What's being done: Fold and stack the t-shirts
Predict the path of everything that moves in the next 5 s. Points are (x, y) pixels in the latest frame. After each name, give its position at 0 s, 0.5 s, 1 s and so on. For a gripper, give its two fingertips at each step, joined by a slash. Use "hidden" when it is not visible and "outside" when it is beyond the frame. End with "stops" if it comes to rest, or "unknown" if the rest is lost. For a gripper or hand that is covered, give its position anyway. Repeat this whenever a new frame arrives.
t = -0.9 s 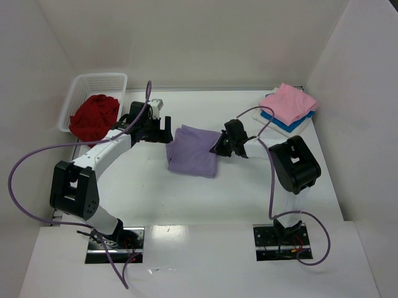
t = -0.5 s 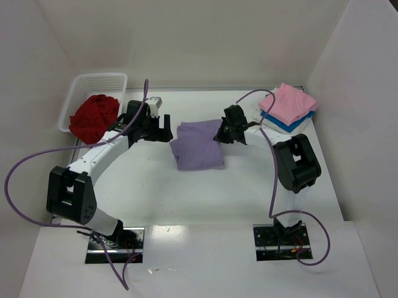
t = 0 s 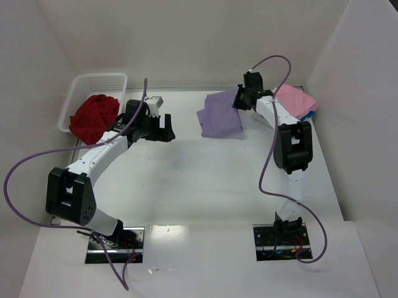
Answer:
folded purple t-shirt: (221, 114) (239, 97) (257, 97) (270, 95) (276, 88) (277, 87) (277, 101) (281, 105) (286, 97) (285, 102) (285, 106)
robot's left gripper: (157, 135)/(174, 137) (158, 134)/(175, 136) (160, 136)/(177, 137) (162, 136)/(179, 137) (163, 136)/(179, 137) (163, 135)/(179, 137) (164, 136)/(180, 137) (164, 136)/(180, 137) (165, 136)/(181, 137) (167, 138)/(182, 139) (191, 115)/(205, 118)
robot's right gripper: (234, 106)/(234, 106) (248, 85)/(248, 85) (266, 83)/(266, 83) (285, 81)/(285, 81) (290, 72)/(290, 72) (288, 71)/(288, 71) (289, 95)/(289, 95) (301, 98)/(301, 98) (298, 83)/(298, 83) (295, 104)/(307, 110) (296, 101)/(311, 111)

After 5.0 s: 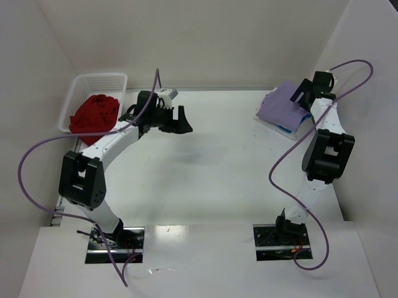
robot's left gripper: (178, 128)/(192, 130) (206, 119)/(218, 123) (213, 119)/(225, 125) (212, 120)/(224, 126) (209, 119)/(221, 126) (207, 118)/(220, 125) (206, 119)/(219, 126) (203, 120)/(217, 127) (183, 110)/(200, 118) (155, 120)/(176, 124) unknown
robot's right gripper: (295, 101)/(311, 112) (303, 105)/(310, 110) (309, 105)/(313, 108) (306, 105)/(319, 114) (305, 91)/(305, 91) (296, 111)/(296, 111) (290, 80)/(290, 80) (279, 100)/(279, 100) (274, 63)/(291, 72) (271, 101)/(289, 110) unknown

